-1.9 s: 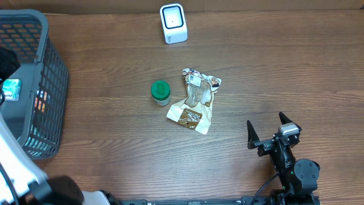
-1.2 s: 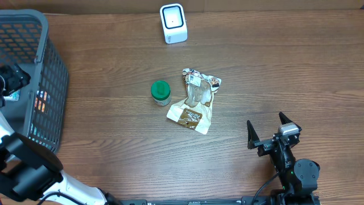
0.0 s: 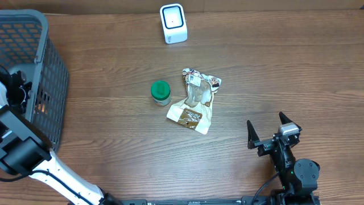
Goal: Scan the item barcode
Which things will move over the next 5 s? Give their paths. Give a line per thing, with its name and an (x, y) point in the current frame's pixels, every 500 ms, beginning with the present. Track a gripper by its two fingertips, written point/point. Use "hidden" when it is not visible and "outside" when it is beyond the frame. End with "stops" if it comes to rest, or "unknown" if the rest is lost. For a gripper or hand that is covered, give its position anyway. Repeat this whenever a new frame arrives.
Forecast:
orange tissue pack: (40, 102) (24, 83) (8, 63) (78, 48) (143, 88) (141, 95) (139, 102) stops
robot's left gripper: (37, 105)/(46, 99) (43, 103)/(44, 103) (4, 59)/(4, 59) (80, 49)/(81, 49) (141, 87)/(142, 87) (132, 96)/(152, 92) (80, 32)/(111, 22) outside outside/(7, 72) outside/(23, 81) (1, 93)/(27, 87)

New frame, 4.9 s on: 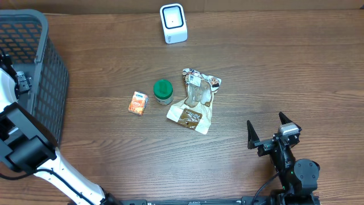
small blue tissue pack: hidden hidden hidden hidden (16, 93) (16, 93) (16, 93) (16, 93) (14, 89) (12, 53) (51, 29)
robot's left gripper: outside/(28, 86) (6, 93)/(28, 88) (19, 92)/(20, 92) (19, 92)/(19, 92) outside outside/(11, 84) (6, 102)/(22, 93) (9, 102)/(22, 94) (22, 99)/(25, 98) outside (68, 44)/(70, 43)

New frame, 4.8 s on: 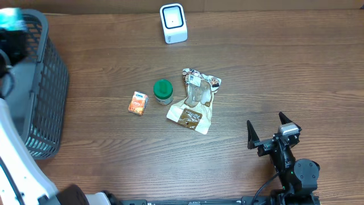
small blue tissue pack: (11, 20) (111, 43) (150, 83) (152, 90) (153, 96) stops
robot's left gripper: (25, 38)/(26, 37) (113, 60)/(115, 60) (144, 90)/(149, 89) (137, 94)/(155, 93) (106, 38)/(132, 35) outside/(13, 62) outside/(11, 89) (3, 132)/(25, 106) (20, 141)/(41, 117) (30, 144)/(48, 124) (34, 142)/(42, 134)

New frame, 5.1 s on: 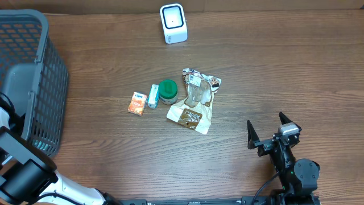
teal wipes packet: (33, 143) (26, 126) (18, 107) (19, 94) (22, 86) (22, 84) (22, 84) (22, 84) (12, 71) (27, 56) (106, 63)
robot's left gripper: (35, 141)/(40, 136) (35, 138)/(36, 138) outside outside outside/(14, 78) (6, 97)/(26, 83) (20, 93)/(39, 82) (27, 91)/(31, 89) (28, 91)/(31, 89) (3, 61)/(6, 58) (106, 53)/(109, 53)

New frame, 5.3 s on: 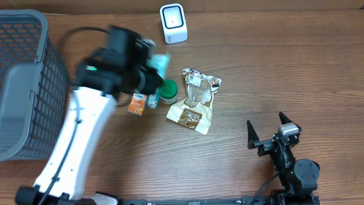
teal wipes packet: (158, 68) (185, 92) (201, 104) (217, 115) (220, 118) stops
robot's left gripper: (158, 85)/(161, 85) (202, 102)/(204, 103) (213, 111)/(224, 115) (192, 86)/(218, 95) (106, 74)/(139, 73) (83, 77)/(117, 75) (72, 82)/(102, 80) stops
robot's right gripper: (248, 122)/(278, 113) (248, 122)/(278, 113) (248, 122)/(278, 113) (248, 122)/(278, 113) (248, 122)/(278, 113) (248, 122)/(278, 113) (248, 122)/(278, 113) (248, 122)/(278, 113) (248, 121)/(278, 112) (233, 134)/(255, 114) (220, 126)/(229, 112)

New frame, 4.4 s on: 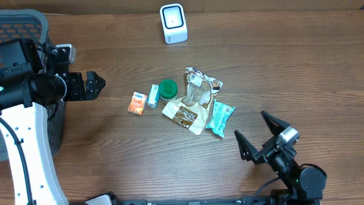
teal wipes packet: (220, 118) (220, 118) (220, 118) (220, 118) (221, 117) (226, 116) (228, 116) (227, 116) (225, 115) (223, 114) (221, 112)
robot's right gripper: (236, 132)/(260, 113) (223, 131)/(233, 113) (194, 127)/(212, 117) (181, 114)/(200, 111) (199, 122)/(217, 127) (210, 117)/(231, 121) (232, 115)/(252, 123) (228, 117)/(244, 125) (231, 121)/(233, 122) (225, 113)/(238, 117) (223, 118)/(233, 121)

